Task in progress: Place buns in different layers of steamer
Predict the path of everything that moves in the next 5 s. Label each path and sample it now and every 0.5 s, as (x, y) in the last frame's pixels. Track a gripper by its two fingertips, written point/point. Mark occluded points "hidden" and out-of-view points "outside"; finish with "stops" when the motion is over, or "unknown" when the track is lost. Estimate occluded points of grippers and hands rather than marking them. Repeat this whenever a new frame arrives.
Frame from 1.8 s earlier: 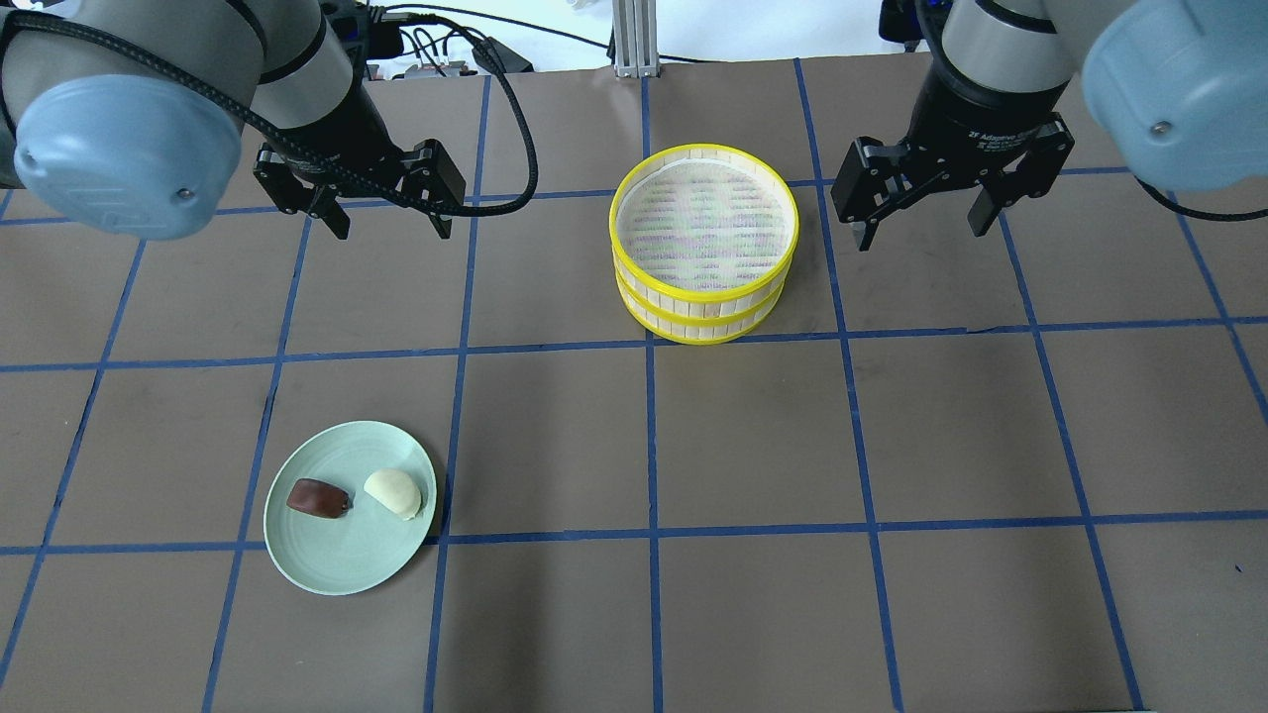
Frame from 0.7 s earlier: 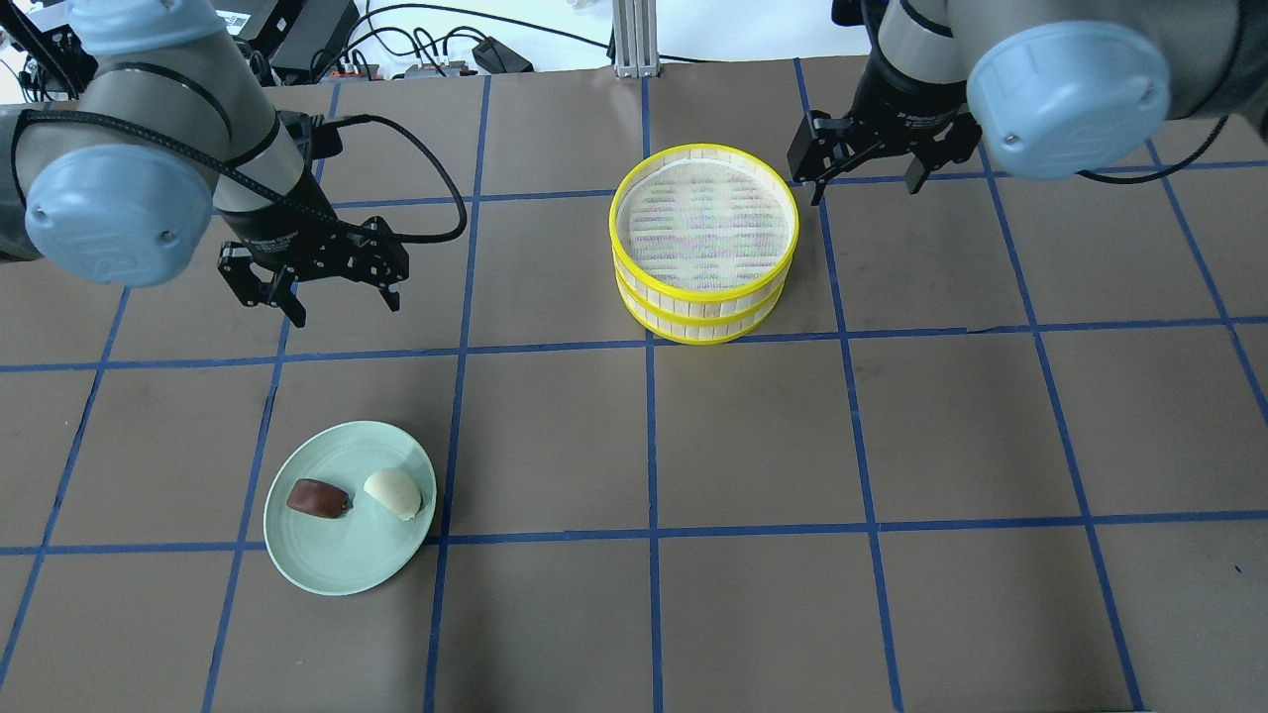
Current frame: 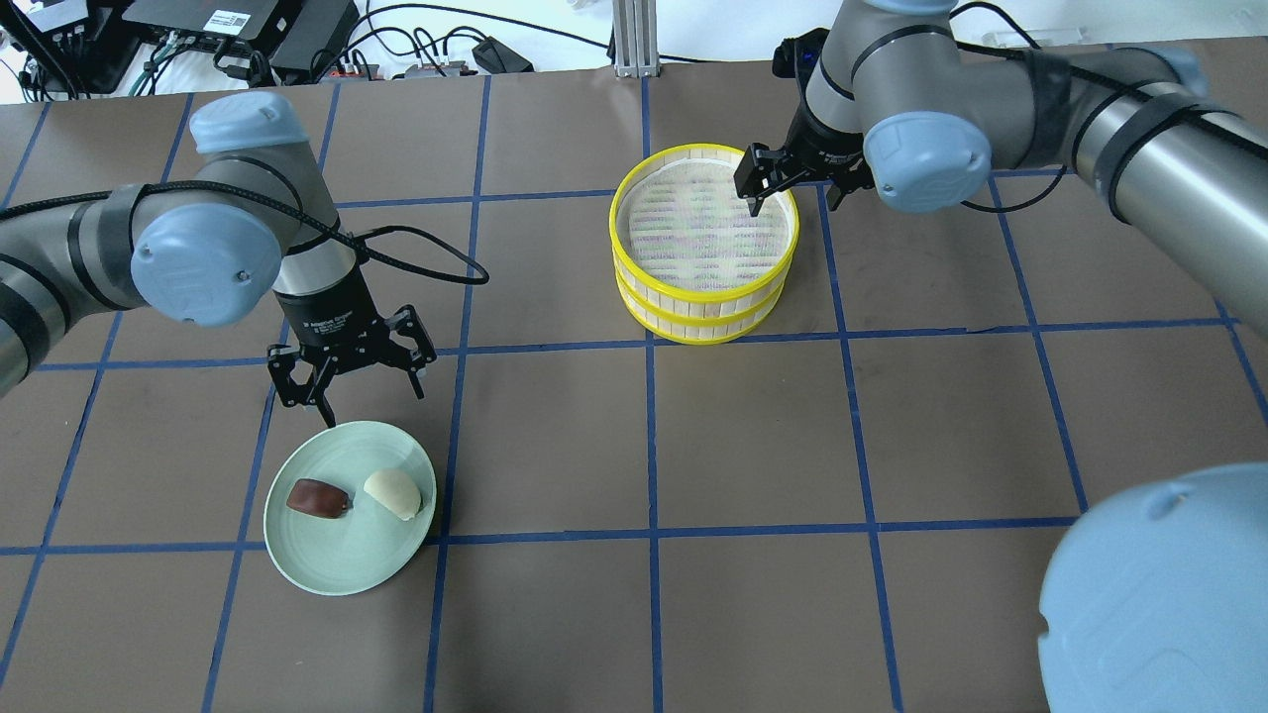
yellow-rimmed steamer layer: (703, 232) (704, 232) (713, 231) (735, 223) (808, 205) (904, 208) (948, 222) (963, 224) stops
white bun: (392, 493) (392, 493) (392, 493) (392, 493) (392, 494) (389, 470) (378, 387) (450, 292) (563, 222) (641, 216) (688, 216)
robot's left gripper: (341, 437)/(421, 410) (347, 464)/(420, 440) (354, 485)/(420, 464) (358, 502)/(419, 484) (360, 508)/(415, 492) (382, 493)/(398, 488) (369, 399)/(379, 396) (453, 278)/(459, 276) (559, 216)/(565, 213) (647, 210)/(652, 206) (696, 226)/(702, 221)
robot's right gripper: (753, 215)/(823, 211) (751, 227)/(816, 223) (794, 228)/(810, 227) (812, 212)/(818, 211) (904, 187)/(911, 186) (999, 191)/(1005, 190) (1039, 204)/(1045, 203) (1050, 206)/(1057, 205) stops

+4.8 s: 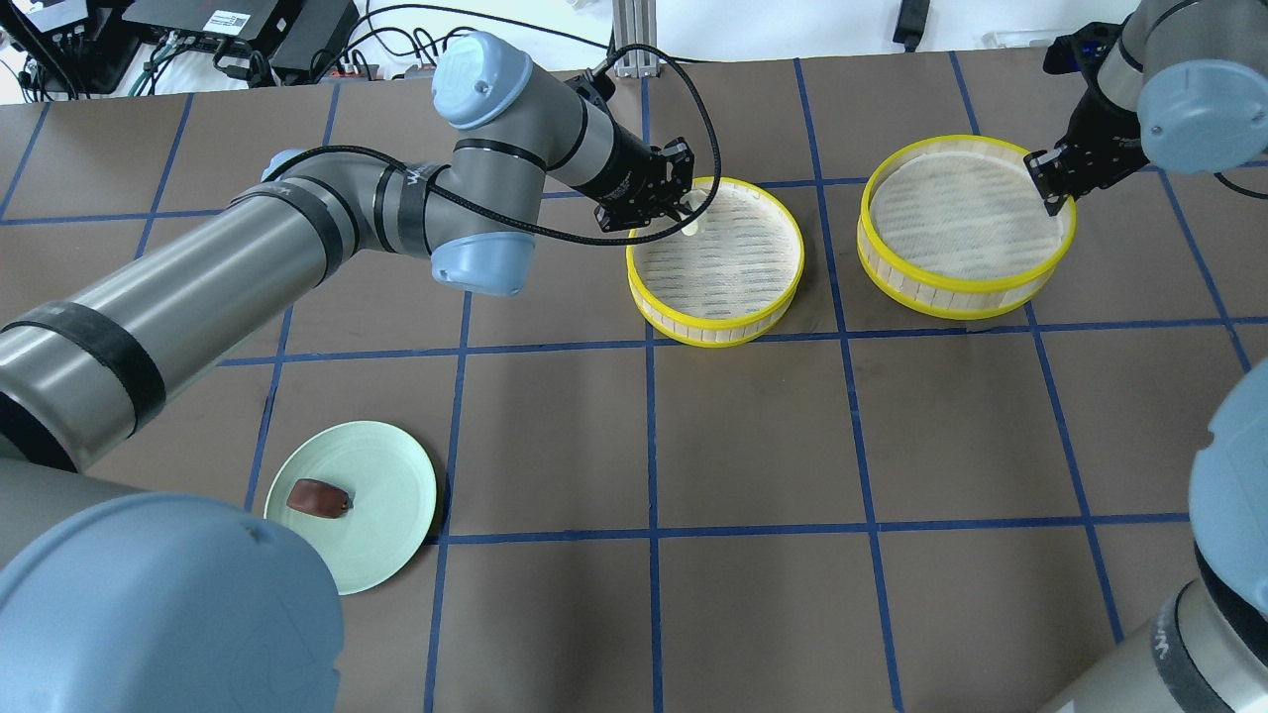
yellow-rimmed steamer layer: (967, 226) (967, 222) (967, 218) (964, 213) (906, 187) (787, 184) (739, 200) (725, 223) stops
white bun: (684, 218) (694, 213) (705, 208) (715, 204) (715, 204) hidden hidden hidden hidden hidden hidden
robot's left gripper: (681, 215)/(686, 211) (695, 235)/(716, 217) (683, 231)/(727, 193) (667, 213)/(719, 168) (522, 209)/(591, 171) (375, 253)/(457, 230) (302, 358)/(383, 330) (292, 430)/(369, 394) (298, 470)/(372, 435) (289, 491)/(363, 459) (285, 501)/(358, 471)
robot's right gripper: (1053, 207)/(1059, 207) (1054, 208)/(1060, 207) (1053, 208)/(1060, 207) (1055, 195)/(1061, 194) (1003, 169)/(1010, 168) (881, 178)/(888, 178) (807, 199)/(814, 199) (811, 218)/(817, 218) (812, 231)/(819, 231) (812, 224)/(818, 224) (810, 221)/(816, 221)

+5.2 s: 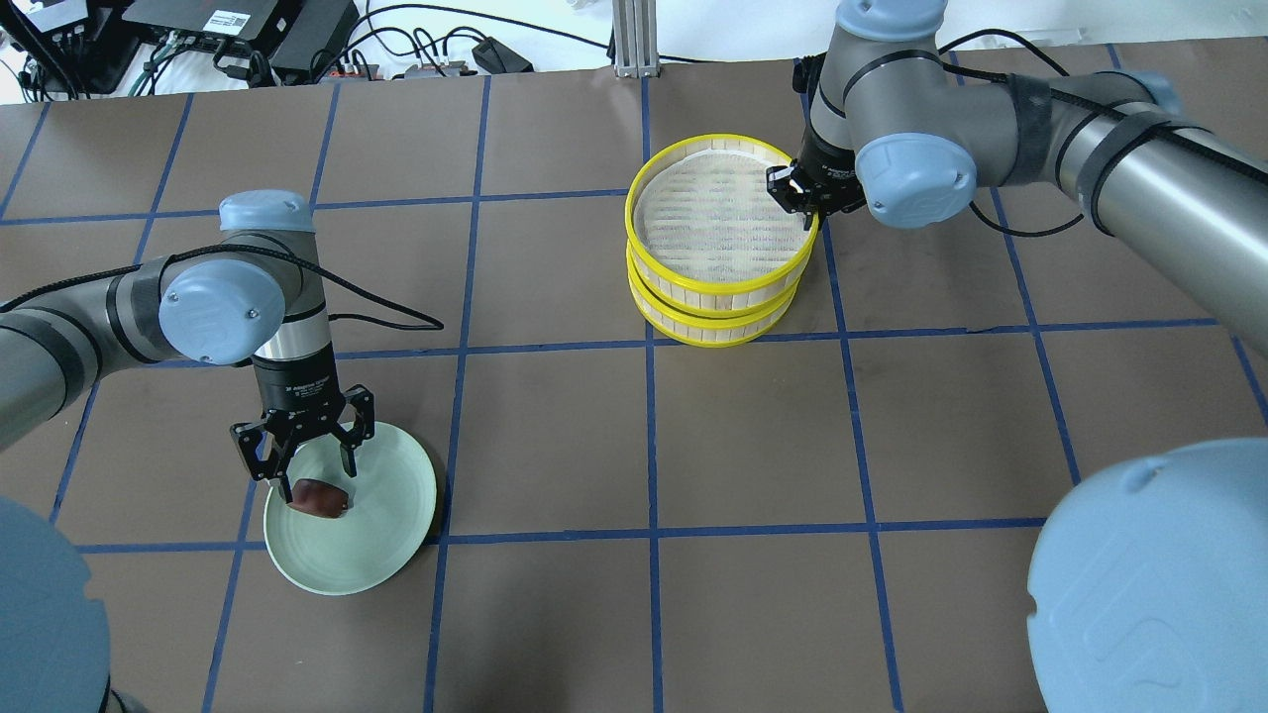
brown bun: (319, 499) (319, 499) (319, 499) (321, 488) (323, 452) (329, 406) (360, 339) (391, 273) (435, 229) (451, 208) (449, 195)
robot's left gripper: (284, 500)/(354, 472) (290, 499)/(337, 481) (291, 500)/(334, 484) (317, 487)/(323, 484) (316, 437)/(322, 435) (306, 379)/(310, 377) (309, 324)/(314, 322) (363, 266)/(368, 265) (440, 219)/(445, 217) (439, 197)/(443, 196) (439, 186)/(443, 184)

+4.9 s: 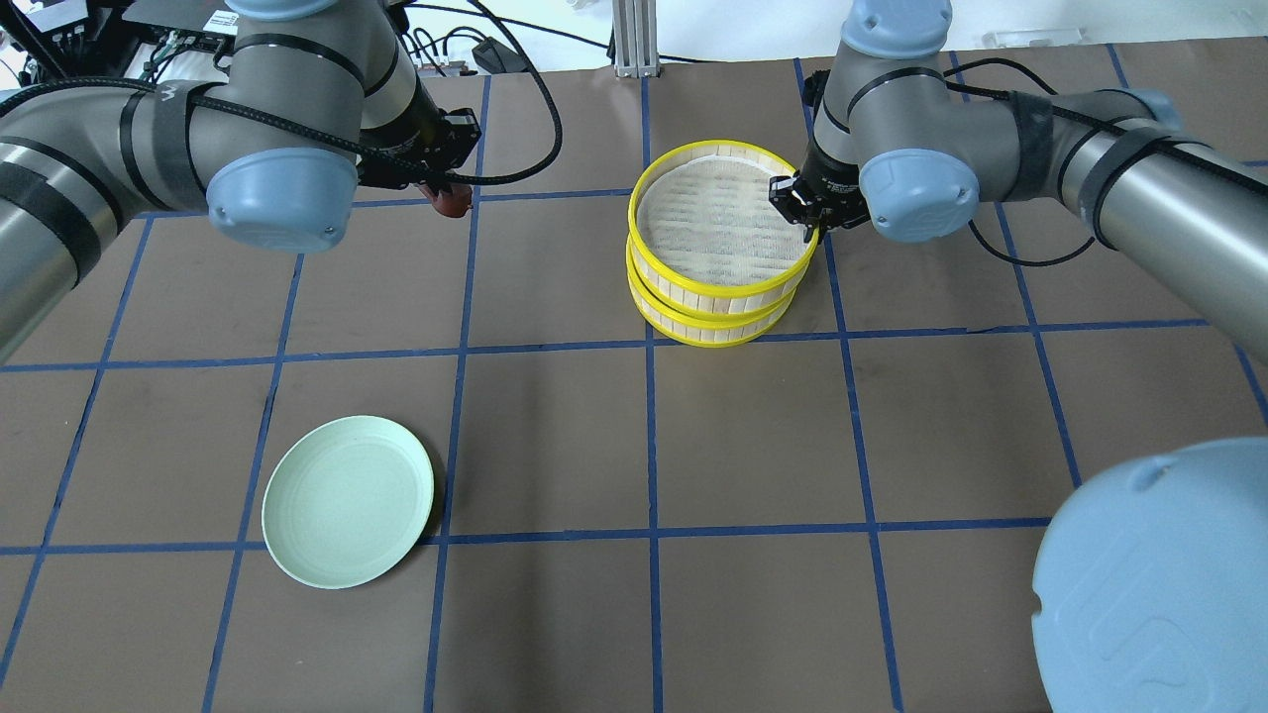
brown bun: (448, 196) (453, 188) (455, 187) (458, 187) (464, 188) (535, 185) (606, 181) (673, 185) (697, 234) (711, 208) (711, 207)
robot's left gripper: (438, 189)/(443, 187) (441, 178)/(446, 176) (448, 181)/(453, 179) (450, 180)/(454, 178) (450, 180)/(455, 178) (475, 167)/(480, 164) (567, 162)/(572, 159) (661, 178)/(665, 175) (693, 213)/(705, 202) (658, 217)/(718, 170) (520, 201)/(598, 168)
robot's right gripper: (811, 236)/(817, 236) (813, 236)/(819, 236) (807, 236)/(813, 236) (805, 237)/(812, 237) (789, 235)/(828, 239) (792, 218)/(857, 219) (836, 186)/(923, 185) (839, 177)/(942, 177) (837, 185)/(940, 180) (840, 196)/(941, 187) (843, 197)/(946, 189)

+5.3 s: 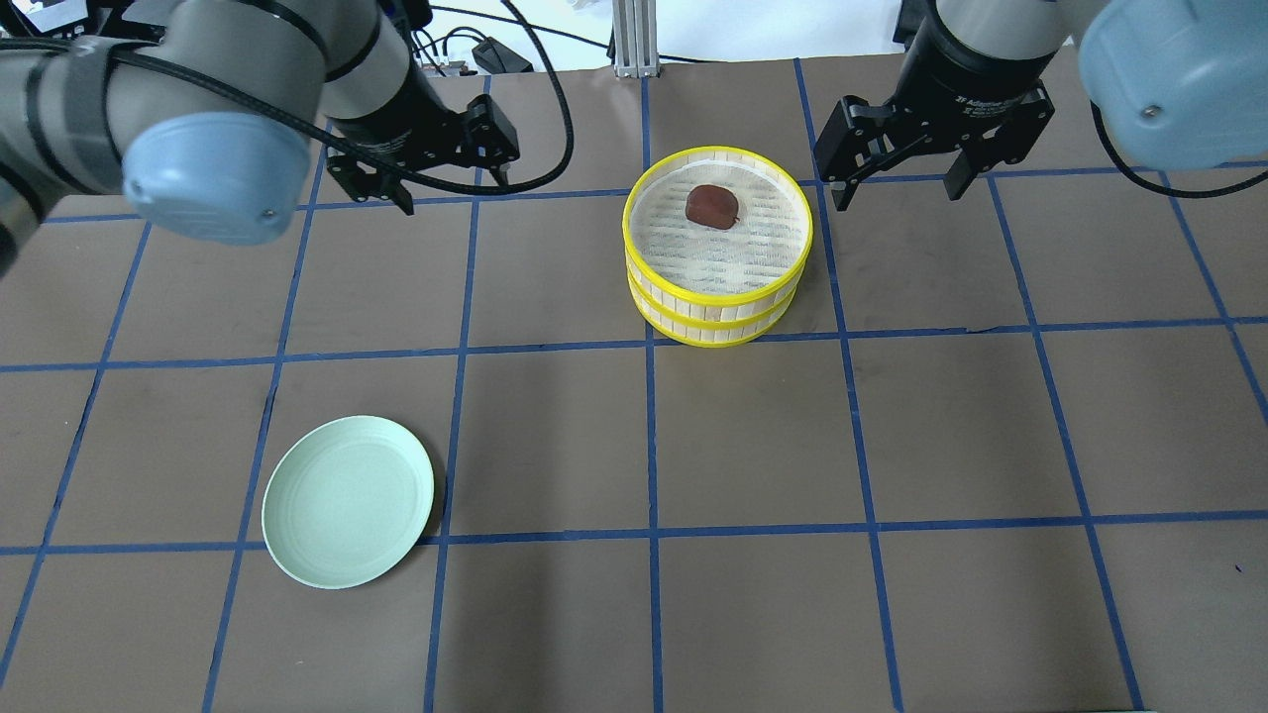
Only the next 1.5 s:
robot's left gripper: (418, 207)/(503, 183) (327, 236)/(422, 218) (299, 264)/(398, 250) (298, 272)/(397, 259)

